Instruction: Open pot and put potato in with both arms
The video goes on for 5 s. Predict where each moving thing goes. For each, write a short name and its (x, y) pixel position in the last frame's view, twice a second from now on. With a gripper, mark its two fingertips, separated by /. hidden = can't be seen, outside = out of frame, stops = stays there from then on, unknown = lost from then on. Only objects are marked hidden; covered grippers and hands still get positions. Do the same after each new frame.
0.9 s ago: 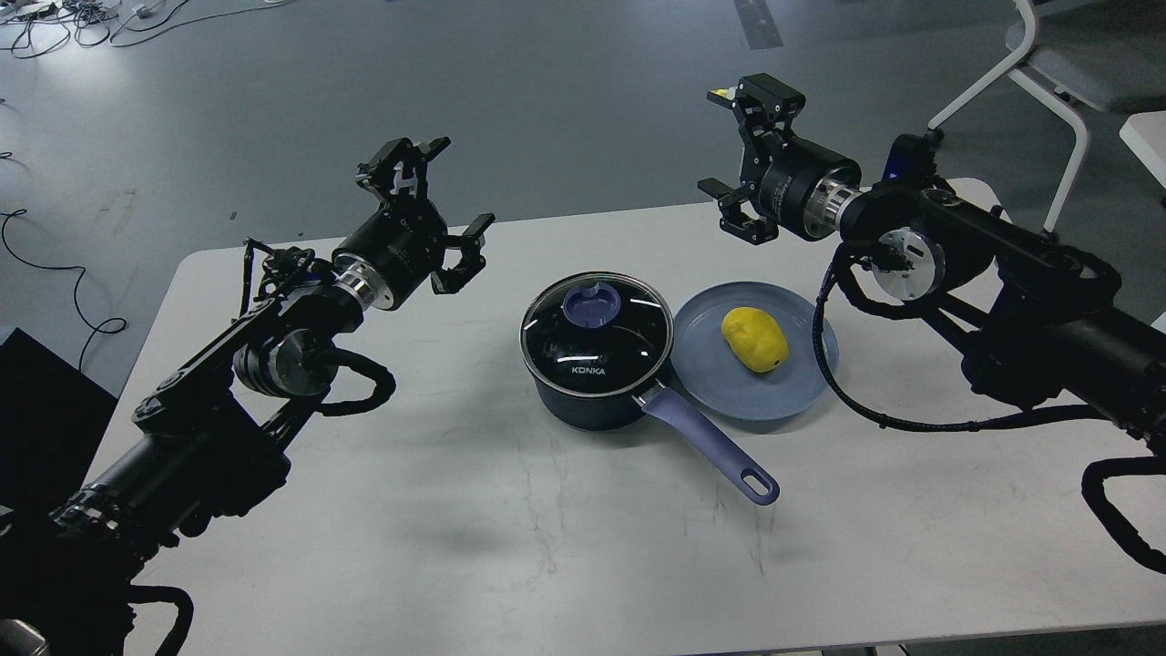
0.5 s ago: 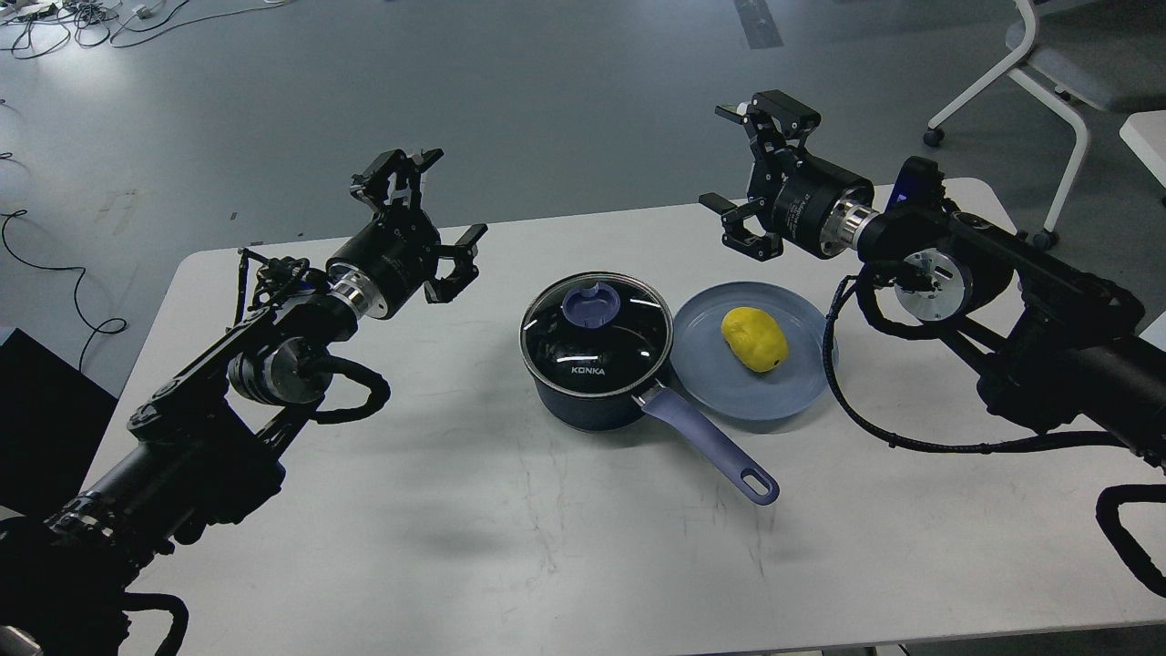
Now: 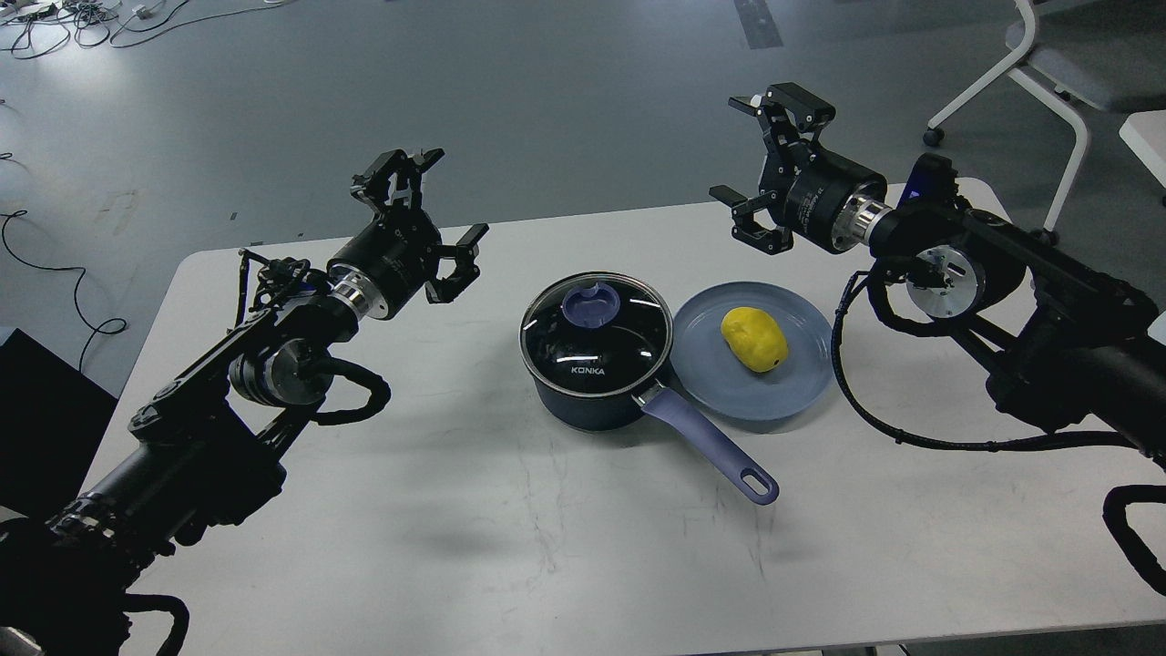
glass lid with blue knob: (596, 333) (596, 333) (596, 333) (596, 333) (596, 333) (596, 333) (596, 333) (596, 333) (597, 335) (598, 328) (579, 303)
robot's left gripper: (439, 150)/(483, 218) (439, 149)/(482, 217) (427, 142)/(471, 209) (460, 84)/(456, 137) (612, 216)/(560, 193) (638, 311)/(592, 259) (627, 324)/(581, 273) (641, 341)/(597, 288) (631, 337)/(587, 287) (628, 322)/(602, 293) (629, 266)/(604, 240)
robot's right gripper: (729, 98)/(709, 182) (745, 55)/(724, 143) (760, 44)/(739, 133) (780, 69)/(760, 154) (819, 82)/(793, 164) (830, 85)/(803, 167) (833, 88)/(807, 169) (834, 102)/(809, 181) (836, 103)/(811, 183) (841, 109)/(818, 188) (842, 109)/(819, 188)

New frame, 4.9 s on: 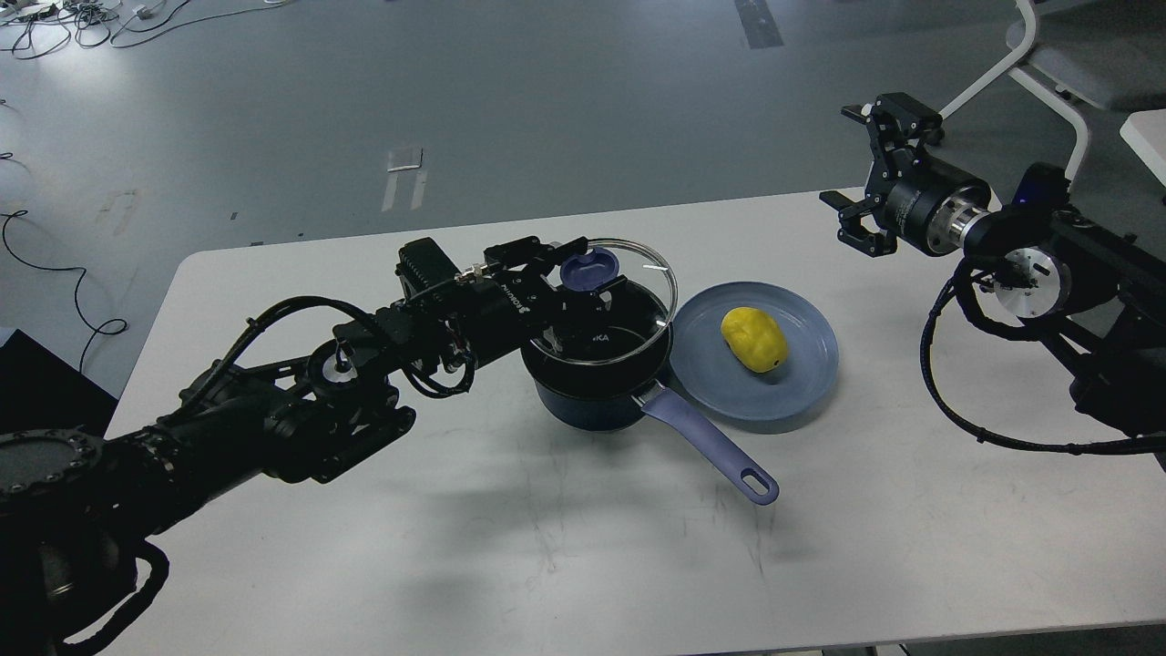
glass lid with blue knob: (601, 301) (473, 312) (411, 345) (396, 391) stops
yellow potato: (754, 339) (754, 339) (754, 339) (754, 339) (754, 339) (754, 339) (754, 339) (749, 339) (721, 299) (638, 297) (608, 322)
robot's left gripper: (629, 288)/(604, 262) (505, 245)/(478, 221) (397, 350)/(368, 333) (416, 383)/(378, 363) (417, 348)/(363, 332) (352, 76)/(324, 121) (482, 85)/(486, 158) (482, 111)/(486, 182) stops
robot's right gripper: (842, 109)/(820, 188) (841, 111)/(819, 190) (839, 119)/(819, 197) (844, 122)/(825, 200) (840, 128)/(822, 205) (739, 149)/(767, 198) (721, 285)/(771, 270) (721, 347)/(759, 331) (708, 323)/(720, 317) (598, 279)/(609, 270) (577, 329)/(622, 288)

